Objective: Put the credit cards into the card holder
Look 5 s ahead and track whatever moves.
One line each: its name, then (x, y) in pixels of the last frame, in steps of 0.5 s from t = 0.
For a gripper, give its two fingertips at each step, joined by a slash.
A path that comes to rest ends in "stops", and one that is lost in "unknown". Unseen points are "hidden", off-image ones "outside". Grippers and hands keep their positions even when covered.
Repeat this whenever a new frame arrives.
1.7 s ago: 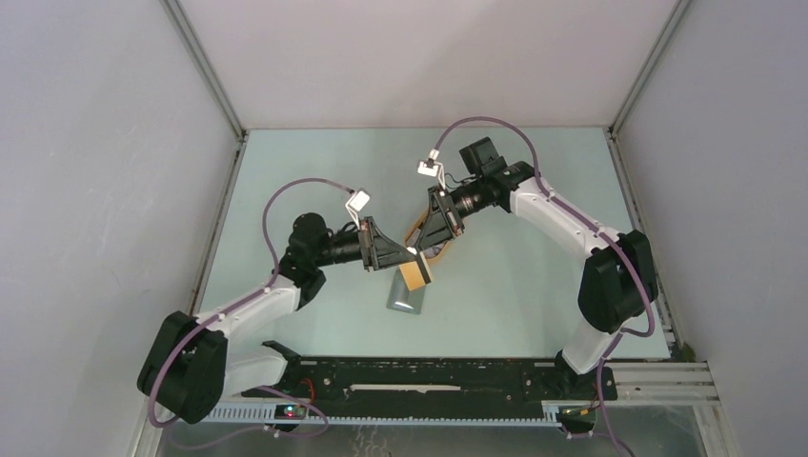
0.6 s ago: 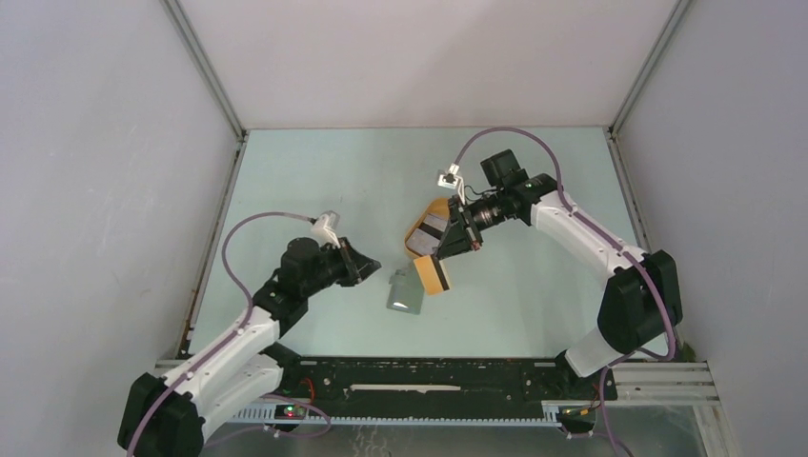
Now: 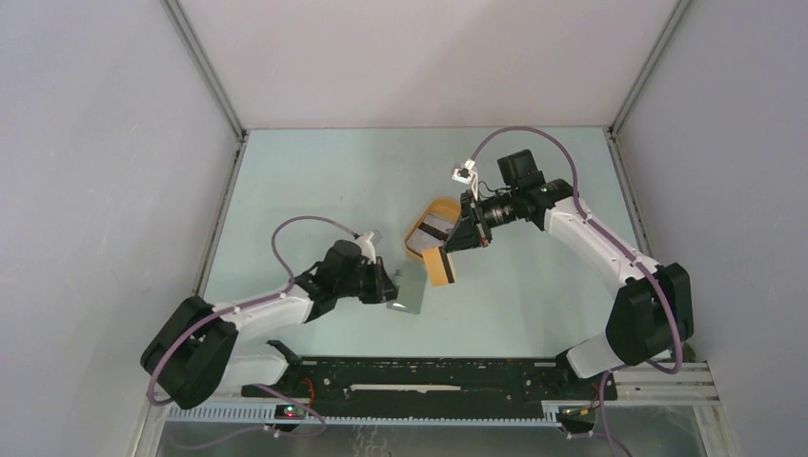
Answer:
orange credit card with black stripe: (438, 266) (440, 257) (442, 251) (443, 262) (446, 266) (447, 264) (446, 258) (443, 265) (444, 283) stops
grey-green folding card holder: (407, 290) (411, 291) (416, 292) (419, 292) (423, 293) stops
robot's left gripper: (401, 295)/(401, 295) (429, 295)/(430, 295) (437, 297)/(439, 298) (432, 289)/(439, 290) (400, 274)/(405, 274) (417, 294)/(421, 294) (438, 298)/(446, 299) (440, 303)/(449, 304) (442, 290)/(451, 292) (404, 282)/(415, 282) (404, 286)/(411, 286)
robot's right gripper: (443, 249)/(443, 249) (459, 236)/(459, 236) (450, 238)/(450, 238) (451, 249)/(451, 249) (452, 253)/(452, 253) (453, 251)/(453, 251) (456, 243)/(456, 243) (450, 248)/(450, 248) (452, 273)/(452, 273) stops

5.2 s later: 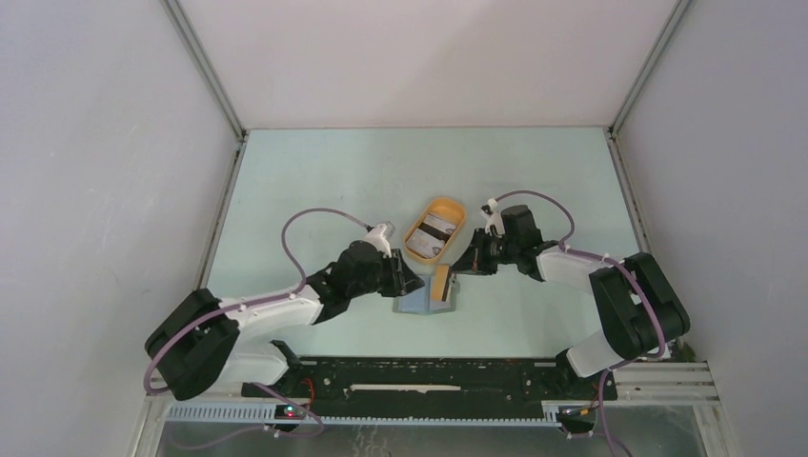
robot's left gripper: (417, 283)/(423, 283) (449, 299)/(454, 300) (452, 305)/(457, 306) (451, 303)/(457, 305) (407, 295)/(414, 296) (402, 299)/(411, 299) (404, 298)/(413, 298) (397, 295)/(410, 295) (393, 303)/(406, 301) (398, 302)/(409, 301) (400, 303)/(410, 301)

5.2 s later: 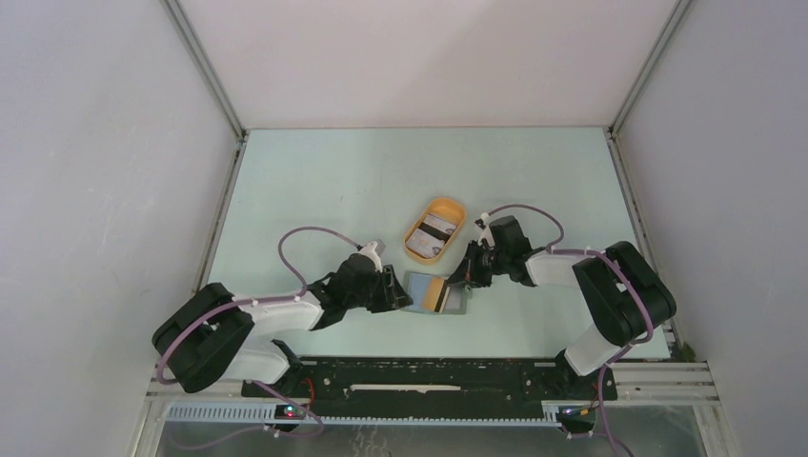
robot's left gripper: (401, 303)/(411, 301) (406, 303)/(417, 302) (408, 303)/(419, 302) (409, 303)/(419, 302) (410, 303)/(420, 301) (406, 300)/(416, 298) (402, 285)/(411, 283) (401, 284)/(411, 282) (405, 286)/(414, 284) (411, 289)/(419, 287) (414, 295)/(421, 293)
robot's right gripper: (447, 284)/(447, 284) (438, 281)/(438, 281) (435, 280)/(439, 281) (433, 278)/(443, 280) (429, 281)/(440, 283) (431, 282)/(446, 282) (433, 280)/(435, 279) (435, 290)/(435, 290) (442, 289)/(442, 289) stops

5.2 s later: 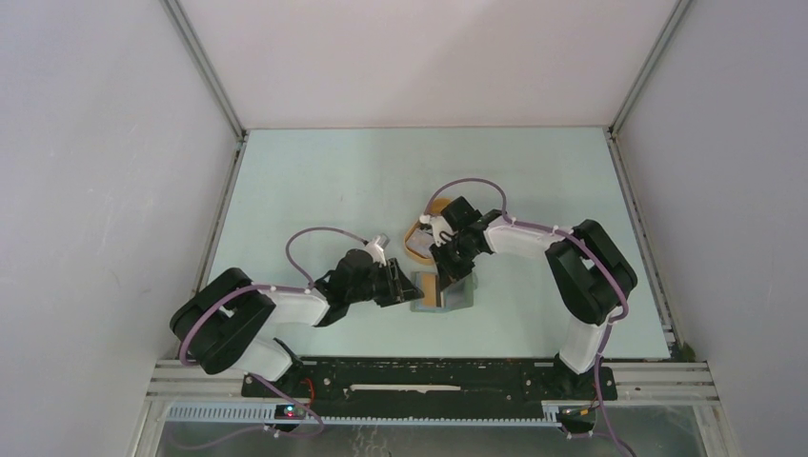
orange credit card with black stripe: (432, 292) (436, 288) (440, 287) (441, 287) (441, 287) (448, 284) (458, 284) stops
robot's left gripper: (415, 295)/(422, 293) (416, 295)/(423, 293) (419, 290)/(425, 288) (425, 285)/(431, 283) (429, 286)/(435, 284) (438, 283)/(444, 281) (455, 276)/(462, 275) (457, 283)/(464, 281) (419, 242)/(429, 244) (343, 225)/(375, 221) (383, 243)/(402, 235)
robot's right gripper: (443, 287)/(443, 287) (448, 283)/(448, 283) (450, 284)/(450, 284) (450, 284)/(450, 284) (450, 284)/(450, 284) (452, 281)/(453, 280) (473, 252)/(477, 252) (475, 247)/(477, 248) (475, 239)/(479, 237) (438, 204)/(444, 193) (421, 232)/(432, 226)

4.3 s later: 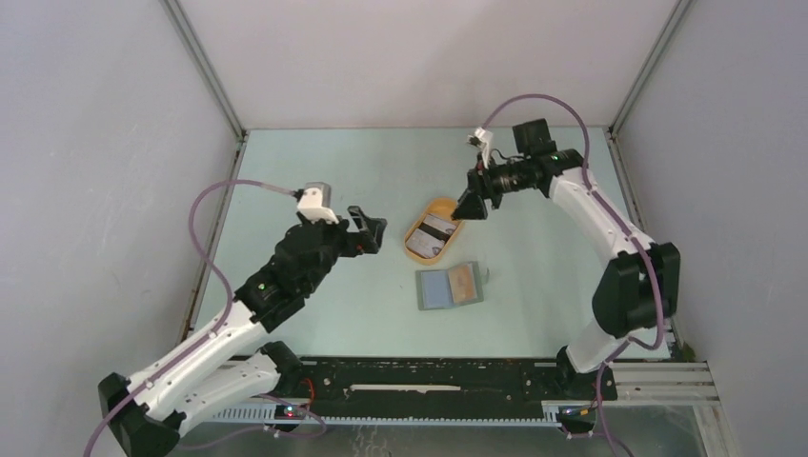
robot's left gripper: (350, 220)/(384, 219) (371, 233)/(394, 226) (396, 252)/(410, 244) (404, 253)/(413, 247) (405, 255)/(412, 251) (404, 256)/(411, 252) (404, 256)/(411, 252) (404, 255)/(412, 250) stops
robot's right gripper: (453, 216)/(460, 203) (426, 228)/(435, 223) (418, 235)/(430, 230) (419, 239)/(432, 234) (417, 241)/(427, 239) (412, 240)/(421, 241) (410, 250)/(420, 249) (415, 249)/(427, 247) (416, 248)/(427, 247) (420, 244)/(430, 244) (427, 238)/(436, 239)

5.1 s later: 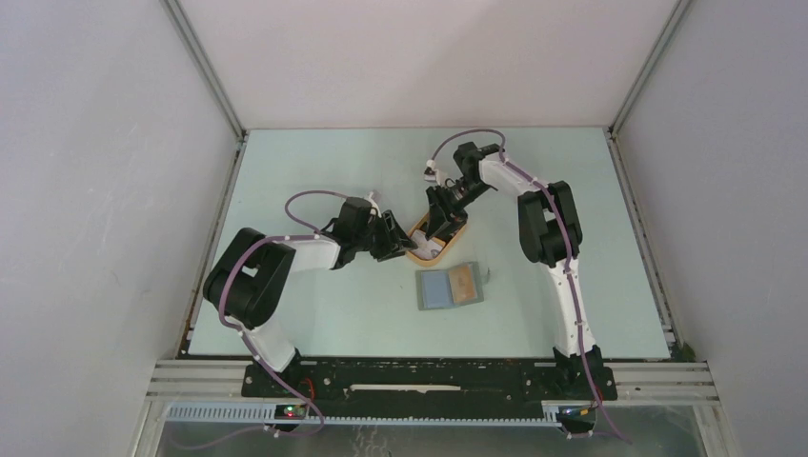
robot's left gripper: (405, 252)/(416, 246) (405, 252)/(416, 247) (406, 253)/(415, 248) (406, 253)/(415, 248) (407, 254)/(415, 249) (407, 254)/(415, 249) (407, 254)/(415, 249) (407, 254)/(415, 249) (408, 254)/(415, 250) (407, 252)/(418, 246) (401, 236)/(416, 231)
robot's right gripper: (427, 238)/(435, 239) (423, 240)/(432, 241) (414, 248)/(423, 248) (416, 247)/(424, 247) (421, 242)/(429, 243) (430, 237)/(434, 239) (431, 238)/(432, 238) (432, 238)/(432, 238) (438, 234)/(438, 234) (448, 216)/(448, 216) (454, 206)/(454, 206)

